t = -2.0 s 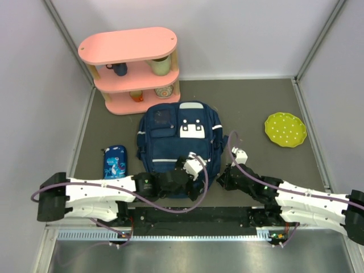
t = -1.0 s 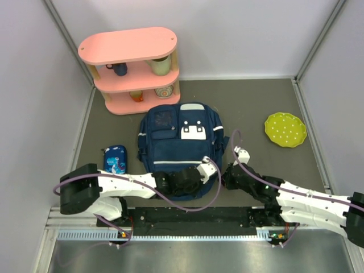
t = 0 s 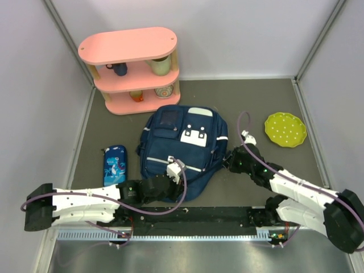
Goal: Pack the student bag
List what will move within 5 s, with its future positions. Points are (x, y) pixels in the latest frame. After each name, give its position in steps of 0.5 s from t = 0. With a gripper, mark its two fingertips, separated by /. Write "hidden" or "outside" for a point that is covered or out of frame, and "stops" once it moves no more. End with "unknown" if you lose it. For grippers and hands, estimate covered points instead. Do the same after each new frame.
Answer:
navy blue backpack: (183, 151) (200, 148) (201, 149) (197, 149) (191, 146) (189, 145) stops
robot's left gripper: (186, 188)/(186, 188) (193, 185)/(193, 185) (195, 191)/(196, 191) (203, 196)/(203, 196) (179, 183)/(180, 183) (169, 179)/(180, 183) (160, 178)/(173, 179) (164, 173)/(178, 175) (180, 173)/(192, 173) (196, 179)/(203, 178) (201, 179)/(208, 177)
robot's right gripper: (225, 163)/(225, 163) (238, 167)/(239, 168) (234, 165)/(245, 170) (235, 153)/(244, 154) (224, 152)/(234, 149) (214, 157)/(222, 152) (215, 158)/(215, 158) (208, 165)/(208, 165) (206, 175)/(206, 175) (202, 177)/(202, 177) (208, 176)/(208, 176)

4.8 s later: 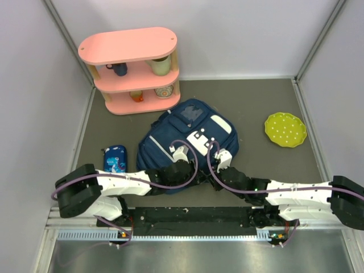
robot's left gripper: (200, 179)/(207, 177) (199, 176)/(206, 172) (207, 175)/(212, 171) (210, 175)/(211, 174) (212, 175)/(213, 174) (211, 174)/(212, 174) (210, 175)/(210, 175) (209, 174)/(210, 174) (206, 173)/(207, 173) (194, 175)/(195, 175) (191, 181)/(191, 181)
robot's right gripper: (207, 177)/(207, 177) (207, 176)/(207, 176) (208, 177)/(208, 177) (210, 178)/(210, 178) (208, 182)/(212, 178) (221, 167)/(234, 164) (216, 162)/(225, 163) (210, 158)/(217, 160) (214, 155)/(214, 155) (217, 145)/(217, 145) (223, 135)/(233, 140)

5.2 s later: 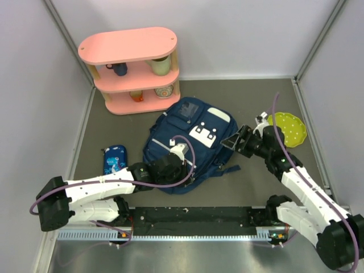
navy blue backpack: (191, 144) (191, 144) (190, 144) (192, 143) (195, 143) (196, 144) stops
robot's left gripper: (191, 181)/(191, 182) (191, 182)/(191, 182) (190, 181)/(190, 182) (181, 180)/(181, 181) (170, 175)/(171, 175) (158, 173)/(159, 173) (167, 173)/(167, 173) (180, 173)/(180, 173) (186, 171)/(187, 171) stops
robot's right gripper: (222, 143)/(230, 147) (202, 161)/(210, 165) (204, 159)/(204, 159) (209, 154)/(209, 154) (213, 152)/(213, 152) (231, 130)/(231, 130) (213, 149)/(219, 153) (208, 162)/(215, 166) (209, 168)/(215, 173) (203, 171)/(208, 176) (203, 170)/(207, 174)

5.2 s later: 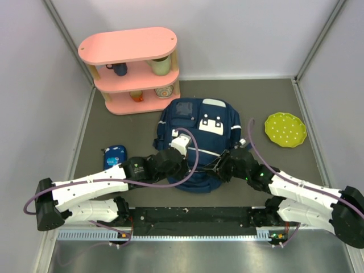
blue dinosaur pencil case: (115, 168) (115, 168) (115, 168) (115, 168) (115, 168) (115, 168) (115, 168) (115, 168) (118, 167) (126, 162) (130, 161)
robot's left gripper: (188, 169)/(188, 169) (193, 169)/(194, 170) (190, 169)/(190, 169) (170, 160)/(171, 160) (166, 154)/(166, 154) (137, 154)/(158, 152) (104, 159)/(122, 147) (93, 173)/(104, 156) (103, 176)/(112, 159) (120, 173)/(128, 158) (124, 172)/(132, 158)
robot's right gripper: (205, 167)/(208, 172) (211, 164)/(212, 166) (220, 158)/(220, 158) (223, 151)/(223, 151) (221, 152)/(221, 152) (211, 156)/(222, 161) (187, 160)/(200, 157) (166, 167)/(179, 161) (155, 172)/(168, 167) (154, 175)/(166, 172) (149, 170)/(161, 167)

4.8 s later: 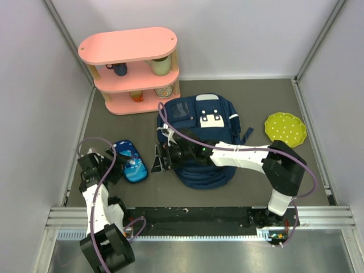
blue dinosaur pencil case: (130, 161) (130, 162) (132, 160) (134, 157) (136, 153) (139, 144) (146, 137) (150, 136) (155, 136) (162, 138) (201, 138)
robot's left gripper: (124, 172)/(131, 158) (123, 175)/(131, 160) (126, 169)/(131, 161) (129, 166)/(133, 160) (127, 159)/(130, 154) (130, 150)/(133, 147) (138, 144)/(140, 141) (144, 144)/(146, 141) (146, 143)/(148, 140) (144, 146)/(150, 140) (140, 148)/(152, 144)
robot's right gripper: (151, 173)/(163, 170) (141, 167)/(153, 165) (140, 169)/(153, 168) (136, 170)/(149, 169) (143, 168)/(155, 166) (161, 152)/(172, 153) (164, 149)/(171, 153) (154, 147)/(158, 151) (152, 147)/(155, 150) (159, 153)/(160, 153) (196, 150)/(198, 150)

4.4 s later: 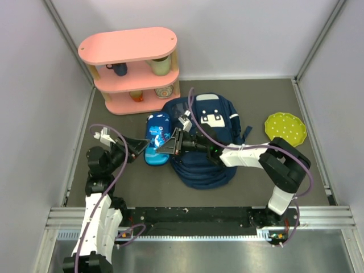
blue dinosaur pencil case: (158, 138) (196, 138) (235, 137) (267, 135) (278, 138) (278, 139) (269, 140) (255, 142) (236, 152) (219, 153) (208, 144)
robot's left gripper: (145, 146)/(149, 140) (140, 148)/(151, 144) (167, 149)/(183, 155) (190, 148)/(203, 164) (201, 152)/(209, 167) (205, 158)/(205, 158) (206, 151)/(206, 151) (200, 132)/(200, 132) (198, 129)/(198, 129) (198, 129)/(198, 129) (197, 135)/(197, 135)
robot's right gripper: (156, 151)/(157, 152) (190, 151)/(192, 152) (236, 147)/(239, 148) (255, 146)/(258, 147) (265, 148)/(268, 149) (265, 149)/(268, 150) (266, 149)/(269, 151) (251, 151)/(254, 153) (228, 166)/(230, 167) (214, 165)/(215, 166) (200, 150)/(202, 152)

